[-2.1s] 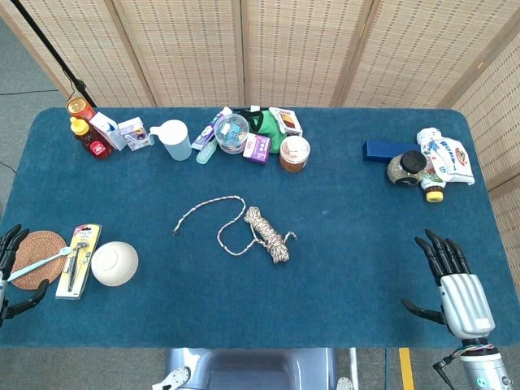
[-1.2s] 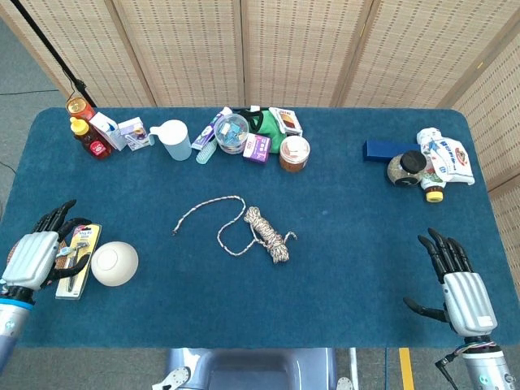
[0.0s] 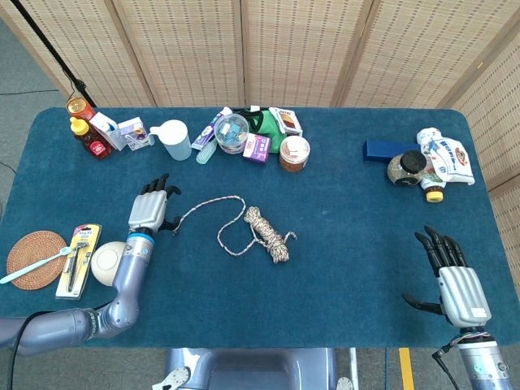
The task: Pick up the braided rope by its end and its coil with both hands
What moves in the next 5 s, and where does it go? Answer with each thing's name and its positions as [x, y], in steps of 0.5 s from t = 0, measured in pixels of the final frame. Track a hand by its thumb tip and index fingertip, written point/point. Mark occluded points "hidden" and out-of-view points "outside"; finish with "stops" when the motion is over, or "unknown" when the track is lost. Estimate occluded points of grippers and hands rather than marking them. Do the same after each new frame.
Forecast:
left robot hand: [180, 218]/[180, 193] [188, 221]/[188, 198] [189, 222]/[189, 201] [183, 219]/[183, 199] [177, 214]/[177, 195] [177, 214]/[177, 200] [177, 213]/[177, 207] stops

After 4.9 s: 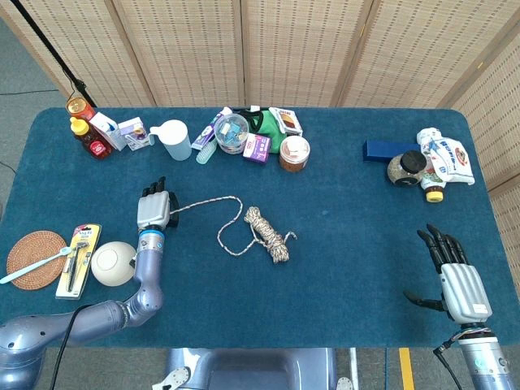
braided rope: [253, 230] [253, 230] [253, 229] [253, 229] [251, 227] [247, 225] [244, 224] [240, 223] stops
left robot hand: [177, 212]/[177, 208] [177, 211]/[177, 207] [176, 208]/[176, 203] [174, 199]/[174, 195] [166, 186]/[168, 182] [153, 177]/[155, 173] [146, 177]/[148, 173] [143, 179]/[145, 175] [139, 177]/[142, 173] [133, 175]/[136, 171] [133, 175]/[136, 171]
right robot hand: [404, 292]/[418, 231] [404, 292]/[418, 231] [403, 292]/[417, 231] [398, 290]/[411, 230] [361, 282]/[363, 220] [310, 276]/[304, 215] [278, 268]/[274, 212] [266, 266]/[269, 213] [263, 263]/[268, 213] [268, 256]/[272, 221] [270, 255]/[274, 230]

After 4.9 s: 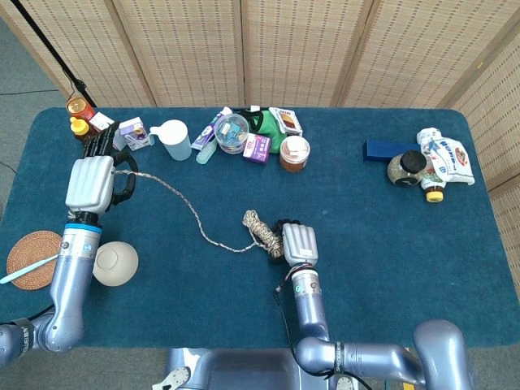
braided rope: [236, 222] [236, 219] [239, 210] [230, 221] [232, 235] [232, 242] [232, 254] [228, 265] [215, 269] [213, 248] [218, 224]
left robot hand: [132, 175]/[136, 171] [134, 177]/[138, 173] [141, 175]/[145, 171] [175, 165]/[180, 161] [213, 162]/[218, 157] [227, 147]/[232, 142] [229, 138]/[233, 133] [228, 132]/[233, 128] [211, 140]/[215, 135] [192, 151]/[195, 147] [178, 156]/[181, 152]
right robot hand: [269, 257]/[274, 231] [273, 248]/[275, 225] [277, 234]/[275, 213] [261, 245]/[257, 223] [254, 259]/[249, 237] [249, 276]/[243, 254] [248, 290]/[240, 270] [244, 302]/[234, 281] [233, 301]/[225, 278] [231, 275]/[227, 252] [236, 252]/[236, 227]

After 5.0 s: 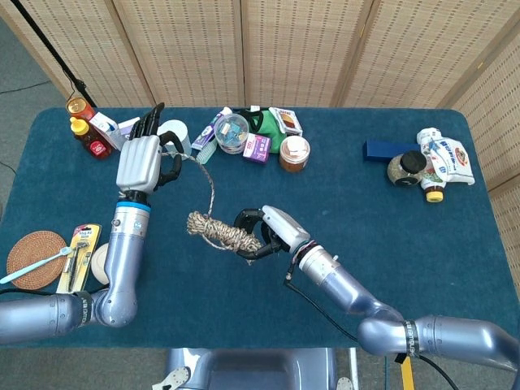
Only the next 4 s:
braided rope: [218, 224] [229, 202] [239, 195] [235, 213] [223, 235] [207, 252] [205, 249] [203, 257] [206, 257]
left robot hand: [178, 156]/[181, 152] [176, 169]/[179, 165] [190, 189]/[194, 185] [212, 184]/[216, 180] [230, 175]/[235, 172] [215, 172]/[219, 168] [202, 177]/[205, 173] [206, 177]/[209, 173] [209, 176]/[212, 172]
right robot hand: [236, 252]/[236, 227] [245, 225]/[248, 204] [253, 212]/[259, 194] [247, 232]/[250, 213] [234, 261]/[233, 241] [223, 280]/[219, 257] [224, 275]/[219, 252] [222, 283]/[217, 259] [225, 283]/[219, 260]

